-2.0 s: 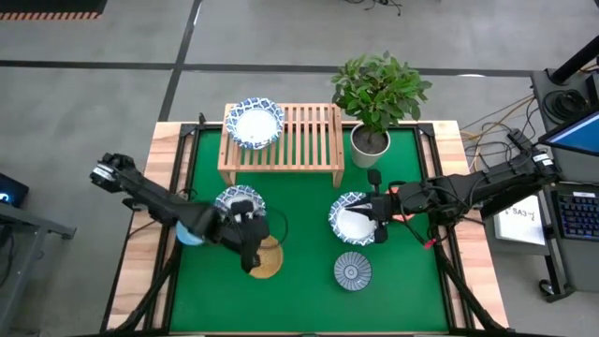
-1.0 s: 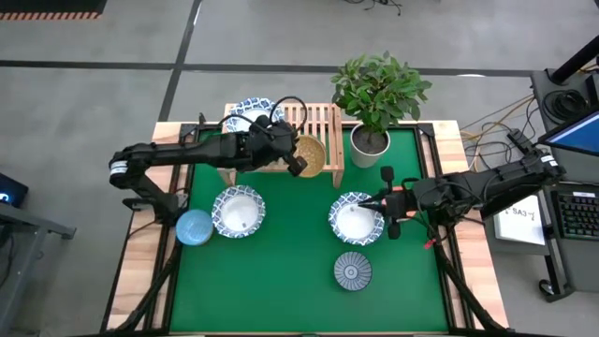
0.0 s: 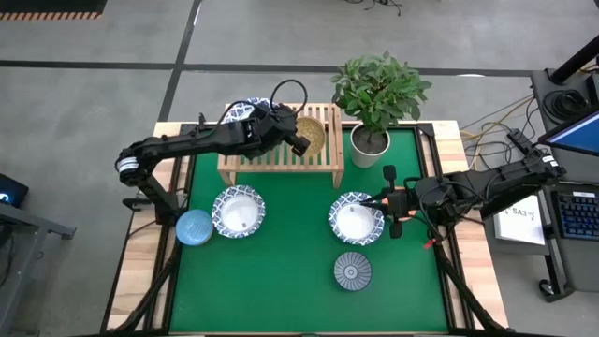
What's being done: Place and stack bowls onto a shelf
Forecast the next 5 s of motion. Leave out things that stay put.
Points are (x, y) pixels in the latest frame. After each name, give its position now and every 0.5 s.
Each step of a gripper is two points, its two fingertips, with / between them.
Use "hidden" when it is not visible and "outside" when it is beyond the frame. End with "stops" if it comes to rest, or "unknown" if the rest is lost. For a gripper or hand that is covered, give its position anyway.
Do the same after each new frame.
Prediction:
yellow patterned bowl: (305, 137) (304, 139) (302, 134) (300, 132) (299, 132) (299, 131) (299, 128) (301, 124) stops
robot's left gripper: (295, 120)/(295, 121) (295, 120)/(299, 123) (294, 116)/(299, 120) (289, 110)/(299, 118) (276, 132)/(283, 142) (279, 187)/(282, 198) (255, 181)/(260, 191) (251, 181)/(256, 190) (257, 213)/(260, 222) (250, 226)/(254, 240) (249, 228)/(251, 237)
robot's right gripper: (359, 203)/(359, 203) (359, 203)/(359, 203) (359, 203)/(359, 203) (359, 203)/(359, 203) (345, 200)/(345, 200) (316, 182)/(316, 182) (299, 151)/(299, 151) (309, 138)/(309, 138) (323, 165)/(323, 165) (346, 174)/(346, 174) (348, 173)/(348, 173)

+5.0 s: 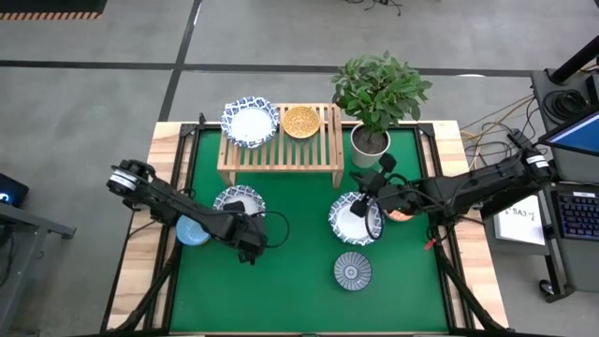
white bowl with blue patterned rim: (239, 212) (252, 218) (264, 200) (259, 140) (250, 110) (250, 114) (251, 118) stops
robot's left gripper: (249, 228)/(251, 237) (249, 242)/(249, 243) (258, 223)/(258, 223) (255, 164)/(255, 164) (249, 129)/(249, 129) (252, 124)/(252, 124) (252, 122)/(254, 127) (247, 131)/(251, 142) (248, 127)/(254, 141) (248, 142)/(253, 157) (260, 179)/(262, 195)
robot's right gripper: (348, 173)/(348, 173) (348, 174)/(348, 174) (348, 174)/(348, 174) (348, 174)/(348, 174) (348, 175)/(348, 175) (348, 176)/(348, 176) (348, 176)/(348, 176) (348, 177)/(348, 177) (347, 179)/(347, 179) (345, 185)/(345, 185) (339, 196)/(339, 196)

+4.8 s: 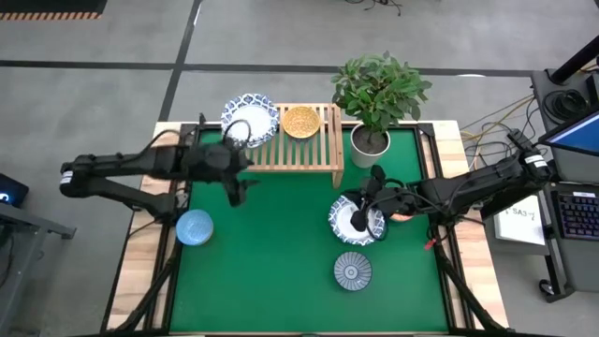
orange patterned bowl: (400, 204) (400, 204) (400, 204) (400, 204) (400, 204) (400, 203) (400, 200) (400, 198) (383, 190) (342, 187) (309, 158)
robot's left gripper: (255, 164)/(259, 180) (260, 190)/(261, 206) stops
robot's right gripper: (341, 193)/(341, 193) (338, 201)/(338, 201) (380, 231)/(380, 231) (393, 233)/(393, 232) (391, 230)/(393, 220) (391, 223)/(393, 214) (394, 220)/(396, 214) (394, 218)/(394, 217) (379, 209)/(379, 209) (337, 213)/(338, 212) (303, 185)/(303, 185)

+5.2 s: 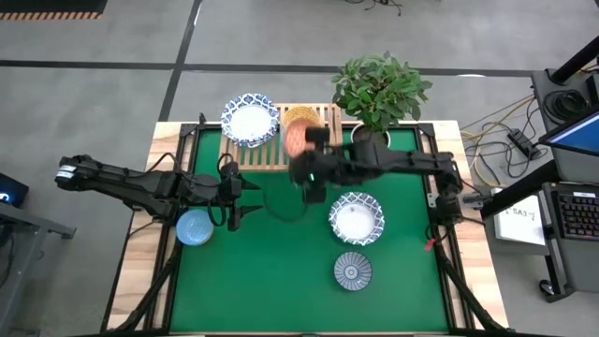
orange patterned bowl: (301, 139) (304, 110) (304, 111) (302, 115) (301, 117) stops
robot's left gripper: (261, 189)/(263, 205) (261, 189)/(262, 205) (261, 189)/(262, 205) (261, 189)/(262, 205) (261, 189)/(262, 205) (261, 189)/(262, 206) (261, 189)/(262, 206) (260, 190)/(261, 206) (257, 195)/(260, 209) (252, 237)/(258, 246) (226, 240)/(232, 249)
robot's right gripper: (299, 160)/(299, 159) (299, 129)/(299, 129) (299, 129)/(299, 128) (296, 133)/(297, 130) (296, 133)/(297, 127) (277, 120)/(278, 120) (282, 119)/(282, 119) (285, 137)/(285, 137) (311, 193)/(311, 193) (327, 203)/(327, 203) (328, 204)/(328, 203)

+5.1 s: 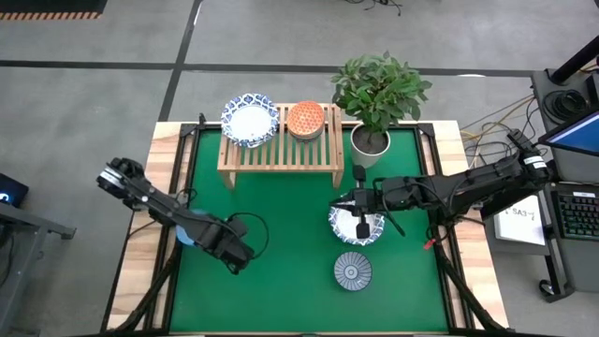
light blue bowl: (195, 227) (195, 227) (195, 227) (195, 227) (195, 227) (227, 212) (259, 190) (286, 137) (298, 115) stops
robot's left gripper: (224, 243)/(230, 251) (209, 251)/(219, 257) (207, 246)/(217, 253) (202, 238)/(211, 243) (207, 241)/(209, 242) (229, 252)/(229, 252) (264, 211)/(264, 211) (288, 153)/(288, 154) (303, 128)/(303, 128) stops
robot's right gripper: (328, 204)/(328, 204) (328, 204)/(328, 204) (328, 204)/(328, 204) (328, 203)/(328, 203) (330, 206)/(330, 206) (338, 212)/(338, 212) (342, 211)/(342, 211) stops

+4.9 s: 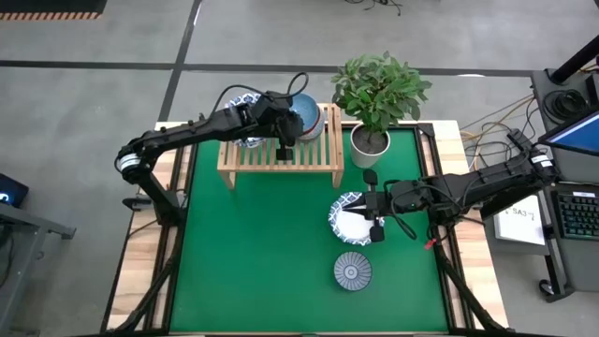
robot's left gripper: (304, 125)/(304, 133) (301, 122)/(301, 131) (302, 123)/(302, 134) (297, 122)/(296, 138) (284, 114)/(284, 128) (280, 113)/(280, 115) (284, 117)/(284, 117) (287, 118)/(287, 118) (305, 120)/(305, 121) (318, 126)/(318, 126) (320, 130)/(320, 130)

